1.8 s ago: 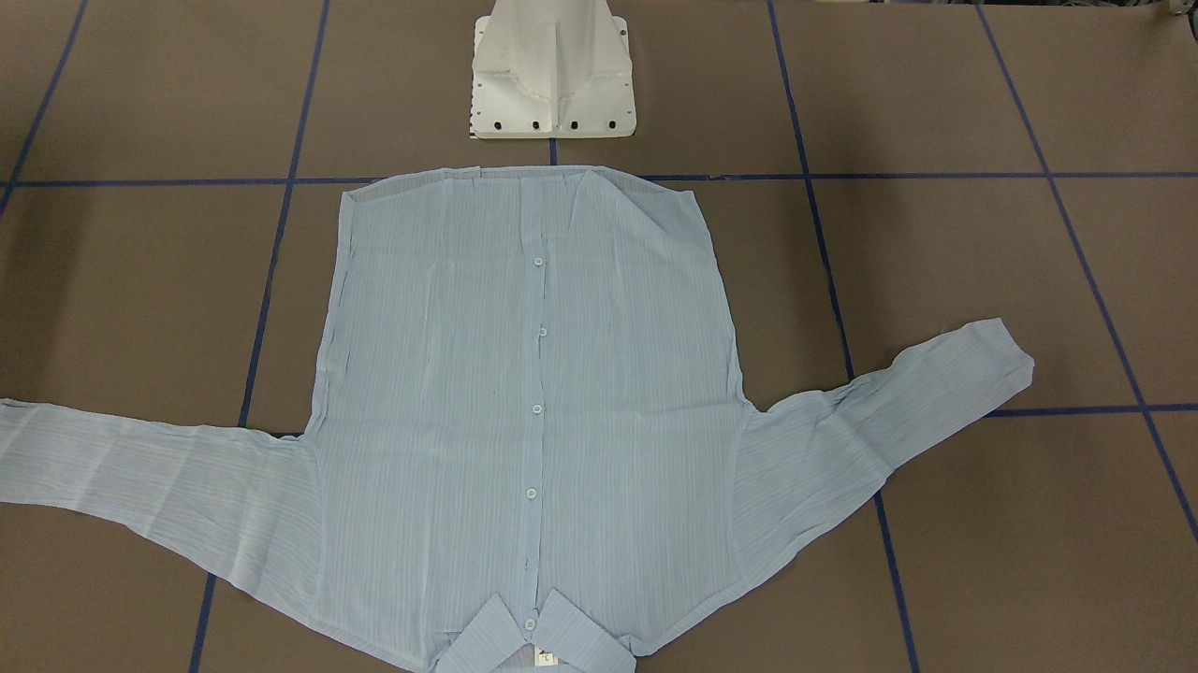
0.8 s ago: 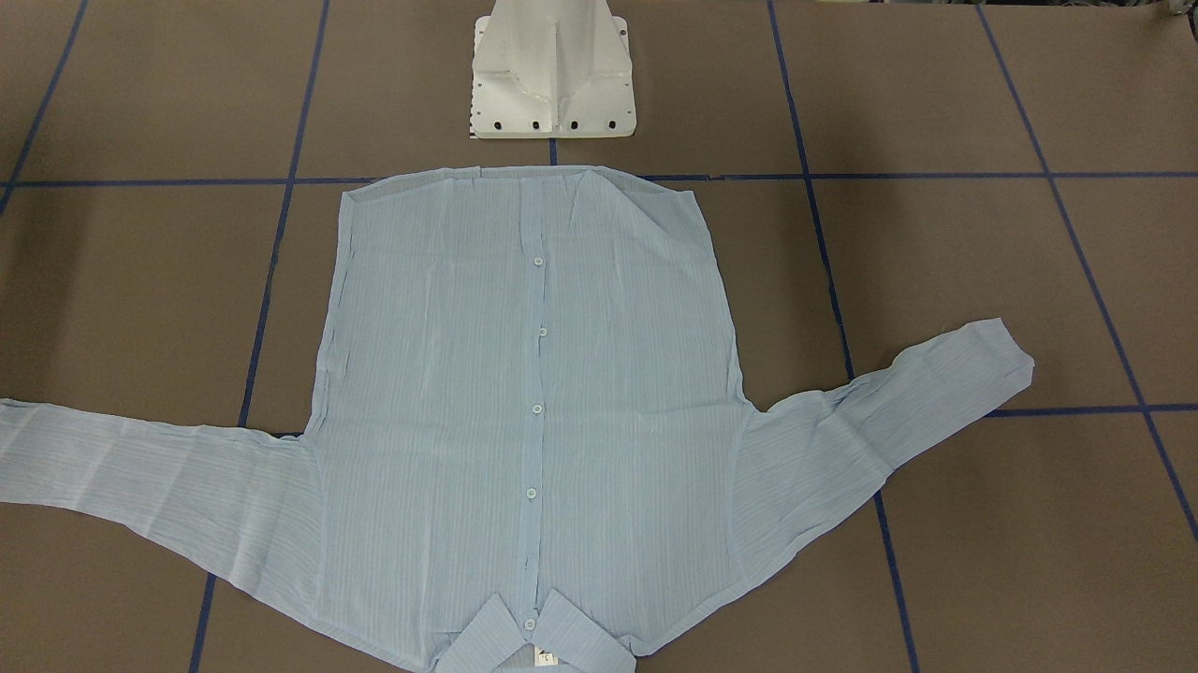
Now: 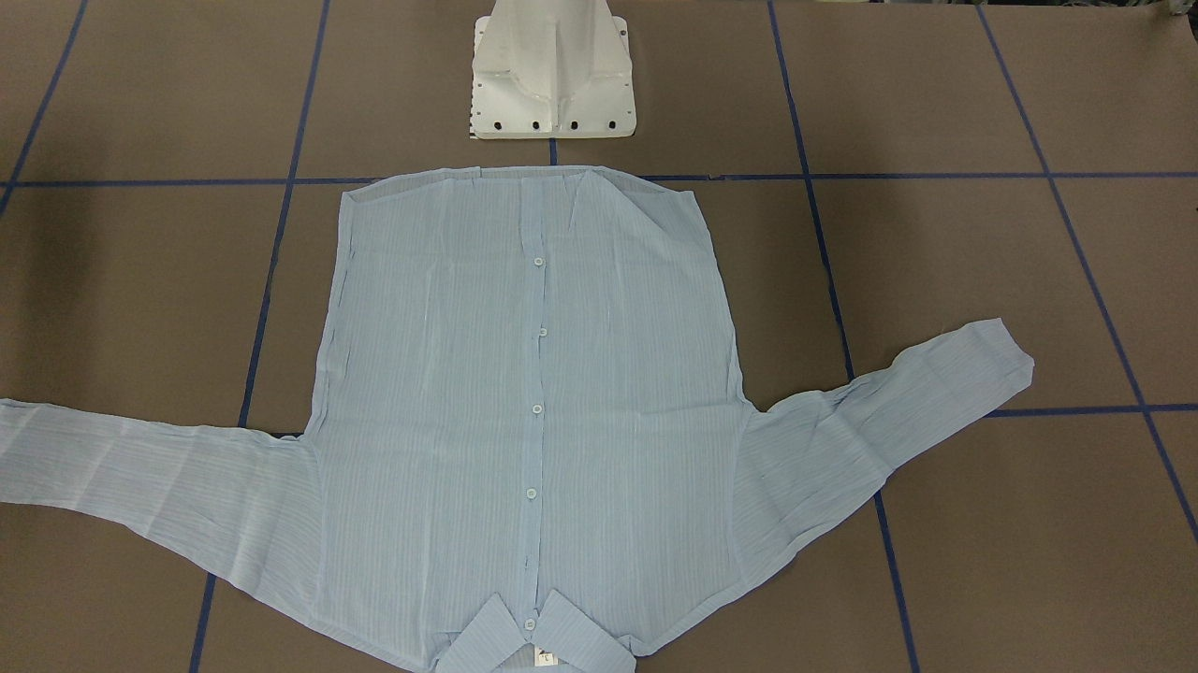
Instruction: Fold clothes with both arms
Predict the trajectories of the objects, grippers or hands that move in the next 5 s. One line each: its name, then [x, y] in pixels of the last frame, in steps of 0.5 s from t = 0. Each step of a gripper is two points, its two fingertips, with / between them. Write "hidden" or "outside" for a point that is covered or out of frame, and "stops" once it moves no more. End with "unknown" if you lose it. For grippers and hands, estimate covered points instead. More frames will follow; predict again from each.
light blue button-up shirt: [530, 428] [530, 428] [530, 428] [530, 428] [530, 428] [530, 428] [530, 428] [530, 428] [531, 428] [538, 428] [554, 424]
robot's right gripper: outside outside outside outside outside outside outside outside outside [96, 433]/[94, 434] [358, 426]/[356, 427]

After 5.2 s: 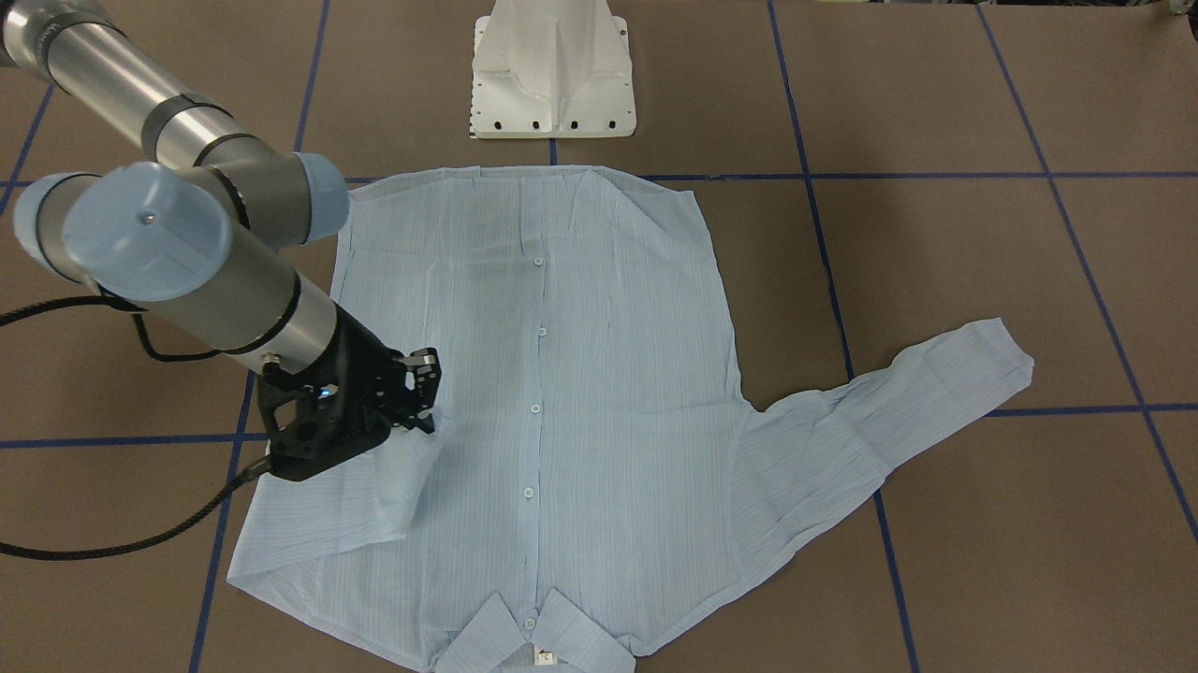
robot's left gripper: outside outside outside outside outside [1133, 252]/[1082, 262] [1068, 276]/[1021, 290] [1048, 297]/[1002, 310] [1040, 305]/[997, 318] [1024, 316]/[984, 328] [1022, 319]/[986, 330]
robot's right gripper: [418, 428]/[416, 429] [566, 432]/[564, 433] [630, 413]/[623, 417] [695, 375]/[648, 399] [675, 369]/[604, 396] [488, 389]/[406, 402] [319, 379]/[231, 391] [256, 365]/[165, 382] stops

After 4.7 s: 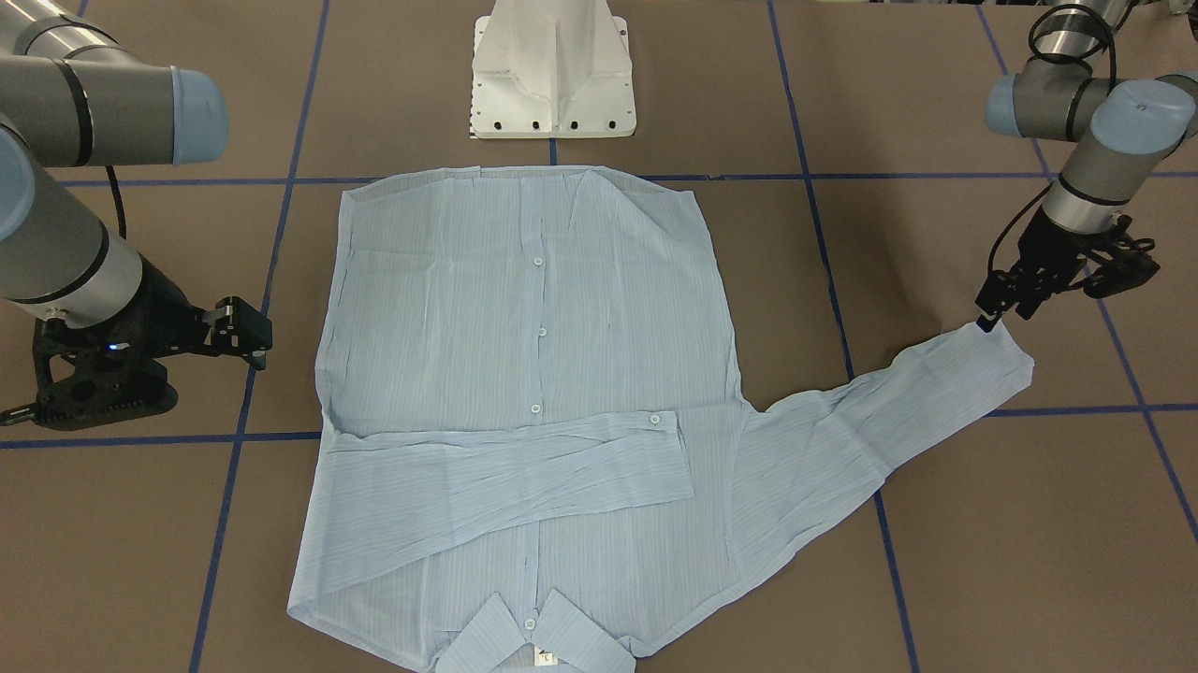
robot's left gripper: [1021, 318]/[984, 329] [1022, 320]/[988, 331] [1022, 321]/[990, 331] [1016, 321]/[985, 331] [1009, 323]/[985, 331] [1000, 325]/[981, 330] [991, 328]/[983, 330] [984, 329]/[984, 329] [1047, 354]/[1046, 354] [988, 390]/[987, 390] [766, 410]/[765, 410]
robot's right gripper: [259, 363]/[168, 380] [260, 362]/[169, 379] [259, 361]/[169, 378] [257, 359]/[165, 376] [255, 358]/[164, 375] [254, 358]/[163, 375] [253, 359]/[163, 375] [251, 354]/[160, 371] [244, 348]/[153, 364] [196, 344]/[104, 357] [137, 337]/[43, 350]

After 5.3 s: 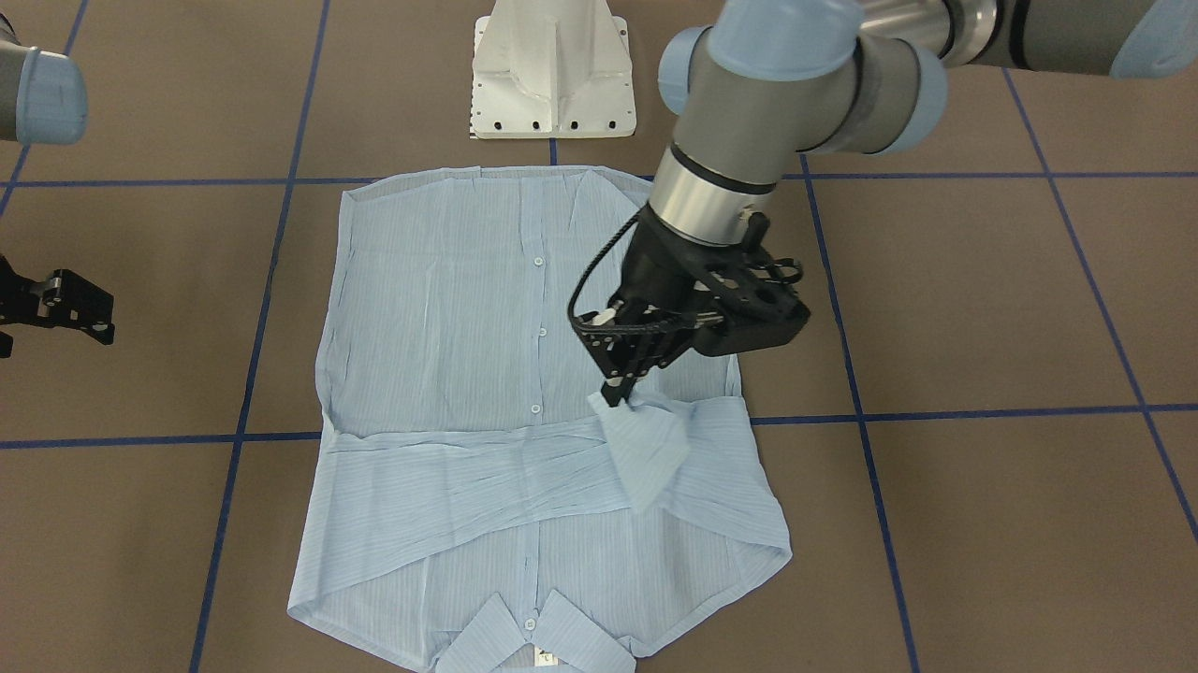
robot's left gripper: [628, 402]/[627, 402] [531, 376]/[530, 376] [488, 375]/[487, 375] [423, 368]/[391, 369] [485, 389]/[414, 391] [531, 435]/[464, 443] [533, 439]/[468, 446] [515, 428]/[450, 431] [508, 429]/[444, 432] [498, 432]/[433, 433] [439, 424]/[370, 419]

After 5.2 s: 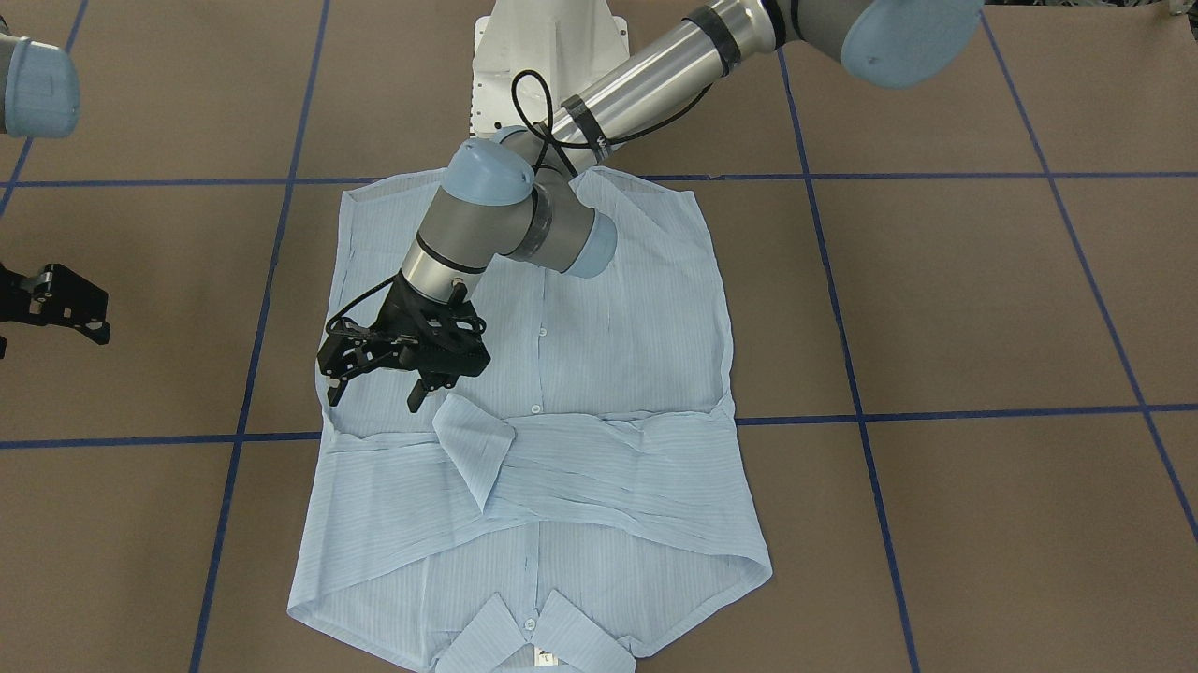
robot's left gripper: [412, 413]/[340, 406] [397, 401]/[319, 393] [534, 344]/[465, 340] [679, 244]/[611, 233] [754, 201]/[689, 191] stops
robot's right gripper: [103, 335]/[7, 349] [111, 328]/[16, 344] [156, 284]/[69, 296] [237, 235]/[166, 247] [313, 207]/[253, 212] [358, 186]/[301, 192] [360, 184]/[305, 190] [357, 186]/[301, 191] [361, 187]/[307, 192] [366, 192]/[320, 196] [366, 196]/[333, 200]

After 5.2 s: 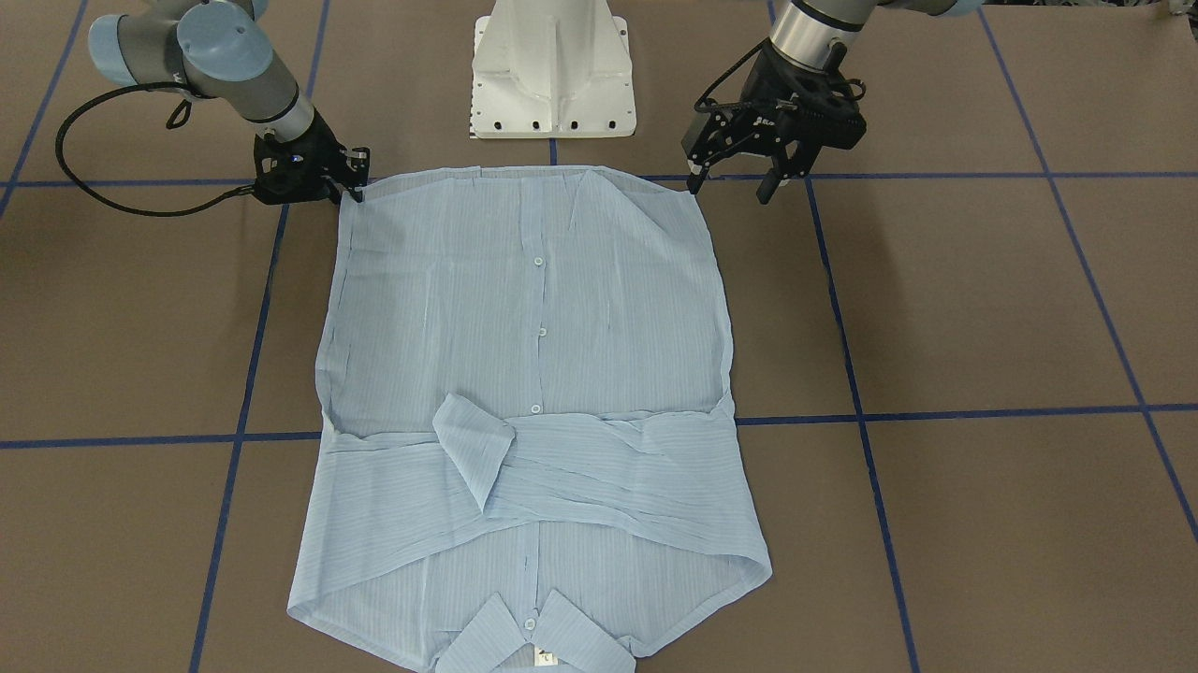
robot's left gripper: [758, 203]/[693, 194] [759, 207]/[695, 198] [761, 210]/[697, 202] [747, 201]/[687, 198] [707, 173]/[653, 177] [701, 186]/[654, 196] [701, 197]/[662, 206] [698, 200]/[667, 208] [693, 200]/[663, 207] [677, 205]/[670, 206] [681, 204]/[681, 204]
robot's right gripper: [362, 199]/[339, 201] [356, 203]/[342, 204] [347, 205]/[346, 205] [348, 200]/[348, 201] [347, 202]/[347, 203] [346, 204]/[346, 204] [343, 206]/[343, 206] stops

